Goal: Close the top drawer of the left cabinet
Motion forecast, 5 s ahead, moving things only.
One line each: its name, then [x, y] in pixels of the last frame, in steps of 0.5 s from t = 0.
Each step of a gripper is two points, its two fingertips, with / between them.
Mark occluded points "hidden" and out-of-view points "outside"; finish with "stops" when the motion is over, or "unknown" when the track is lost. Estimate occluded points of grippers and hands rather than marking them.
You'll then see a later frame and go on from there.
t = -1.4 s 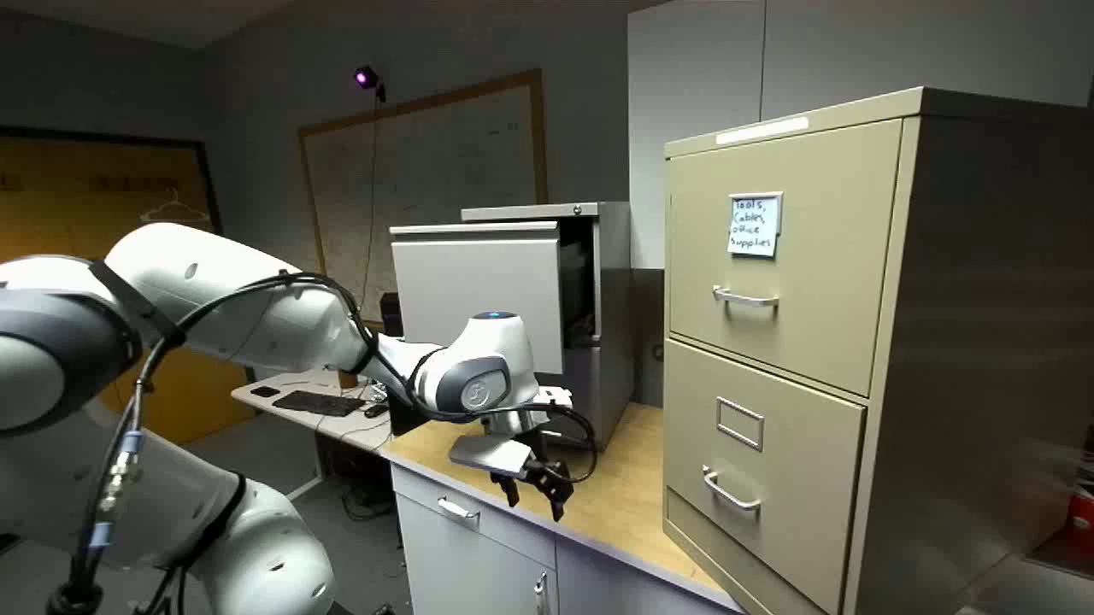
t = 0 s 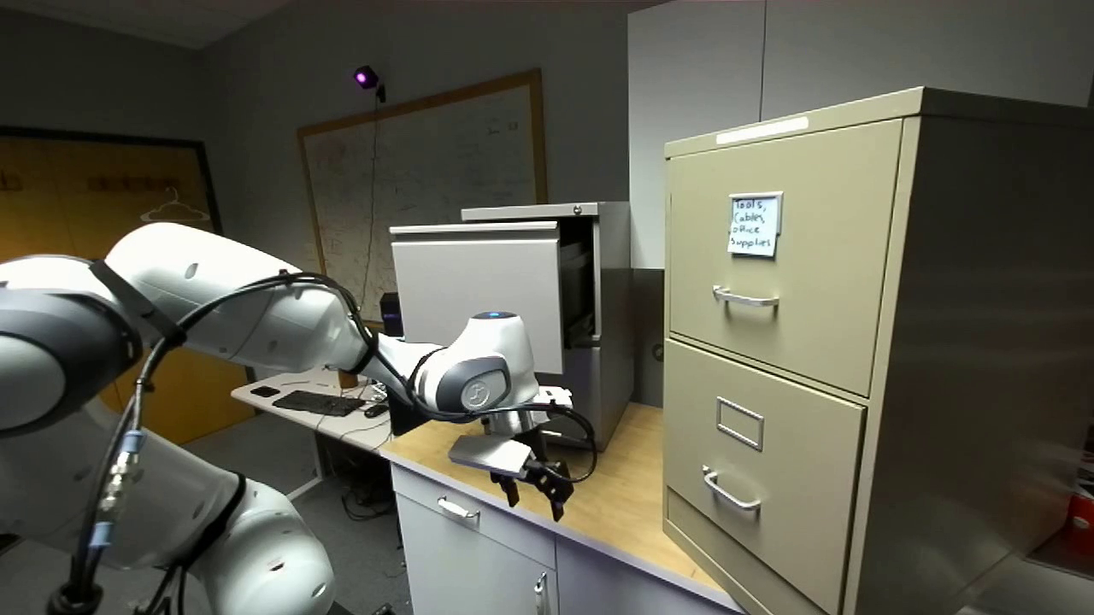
grey cabinet drawer: [491, 296] [491, 296] [491, 296] [491, 296] [491, 296] [491, 296] [491, 296] [493, 294] [499, 291] [508, 287] [516, 284]
gripper: [558, 517]/[517, 505] [556, 511]/[514, 501] [547, 482]/[506, 475] [538, 435]/[497, 432] [513, 392]/[484, 392] [489, 360]/[484, 360] [473, 326]/[471, 326] [471, 320]/[469, 321] [480, 315]/[478, 316] [485, 307]/[484, 307] [481, 295]/[479, 295]

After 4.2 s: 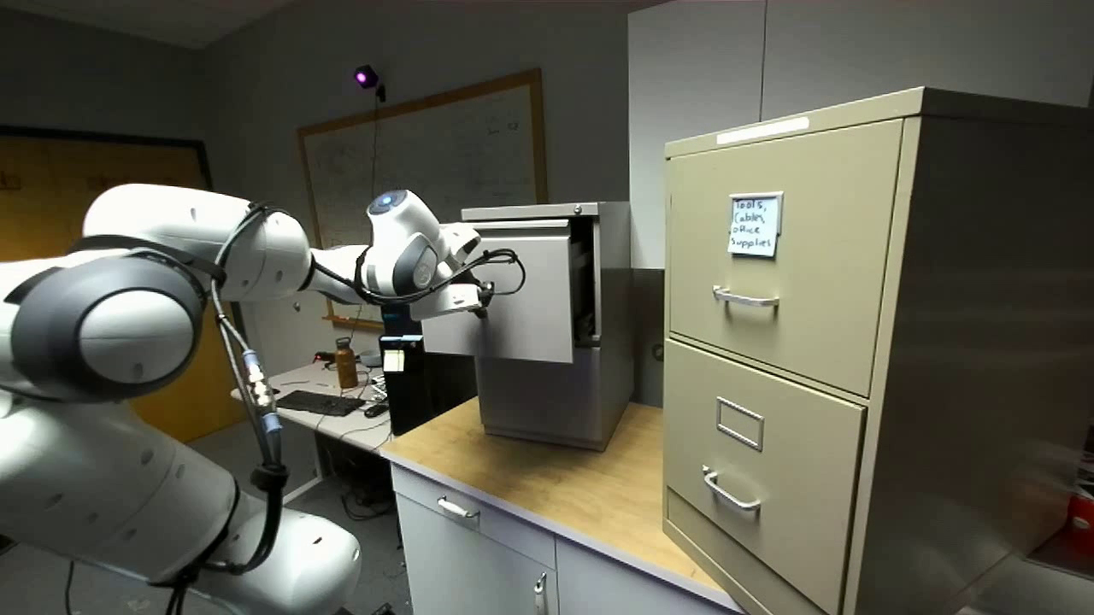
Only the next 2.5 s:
grey cabinet drawer: [503, 289] [511, 285] [519, 282] [524, 279] [530, 277] [533, 275]
gripper: [484, 313]/[482, 313] [485, 303]/[483, 303] [480, 291]/[478, 291] [490, 286]/[488, 286] [499, 282]/[497, 282] unknown

